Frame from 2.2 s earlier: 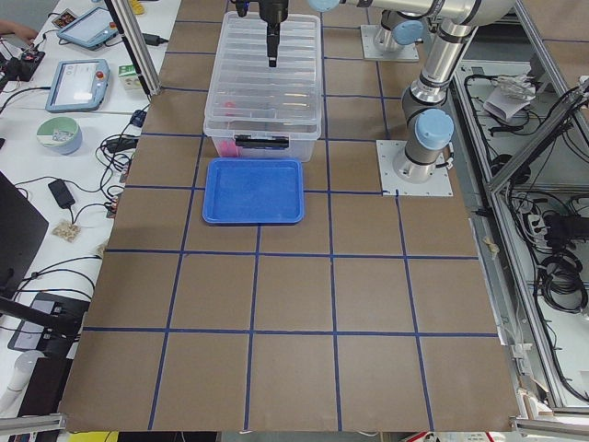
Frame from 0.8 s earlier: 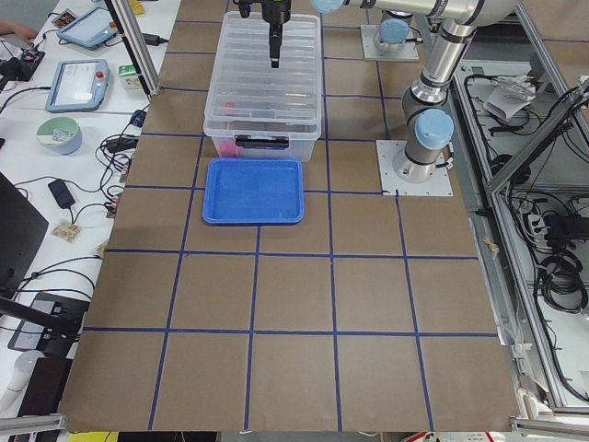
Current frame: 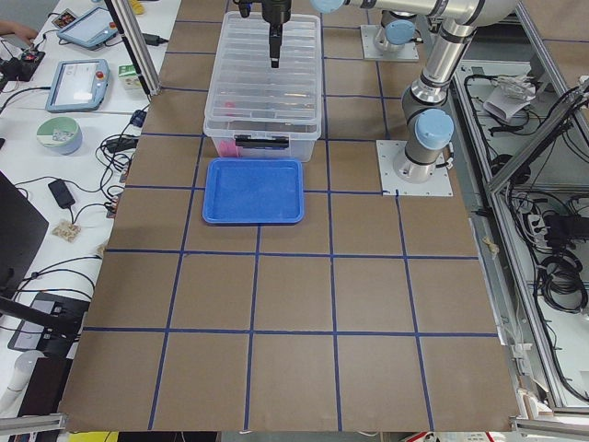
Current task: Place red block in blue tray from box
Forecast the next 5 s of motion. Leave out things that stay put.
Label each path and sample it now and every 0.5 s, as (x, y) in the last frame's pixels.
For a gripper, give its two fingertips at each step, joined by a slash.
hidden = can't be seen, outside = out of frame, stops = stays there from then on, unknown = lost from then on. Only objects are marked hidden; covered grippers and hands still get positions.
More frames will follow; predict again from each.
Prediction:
clear plastic box lid: (266, 67) (266, 67) (267, 61) (267, 53) (268, 44) (268, 41) stops
robot's left gripper: (274, 68)/(276, 51) (274, 69)/(275, 51) (275, 68)/(276, 50) (276, 67)/(278, 50) (278, 69)/(280, 51) (283, 72)/(284, 54) (282, 76)/(284, 59) (274, 101)/(279, 84) (274, 121)/(278, 103) (277, 126)/(280, 108) (280, 130)/(282, 112)
robot's right gripper: (280, 12)/outside (276, 17)/(274, 5) (274, 12)/outside (274, 3)/outside outside outside outside outside outside outside outside

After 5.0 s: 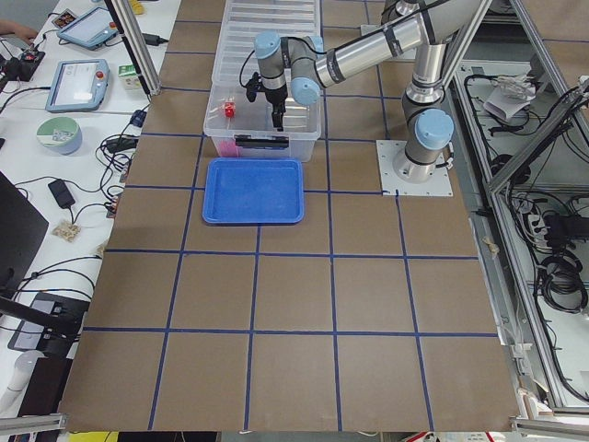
red block: hidden hidden hidden hidden hidden hidden hidden (268, 116) (264, 140) (260, 164) (257, 184)
robot's left gripper: (280, 130)/(282, 113) (282, 134)/(284, 117) (282, 138)/(284, 121) (283, 142)/(286, 125) (281, 145)/(284, 128) (281, 143)/(283, 135) (278, 134)/(279, 128) (266, 108)/(267, 101) (264, 136)/(264, 128) (263, 177)/(264, 168) (261, 194)/(262, 185)

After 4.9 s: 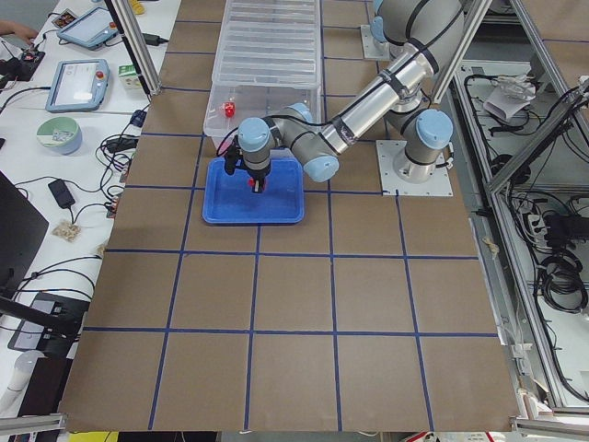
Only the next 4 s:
clear plastic box lid: (269, 39) (268, 46) (268, 53) (267, 64) (266, 76) stops
red block: (257, 183) (259, 190) (260, 196) stops
robot's left gripper: (261, 192)/(262, 183) (261, 199)/(263, 190) (253, 192)/(258, 169) (247, 154)/(254, 131) (256, 102)/(261, 83) (266, 79)/(270, 62) (268, 75)/(273, 59) stops
robot's right gripper: outside outside (272, 5)/outside (273, 15)/(274, 2) (273, 19)/(274, 6) (270, 10)/outside outside outside outside

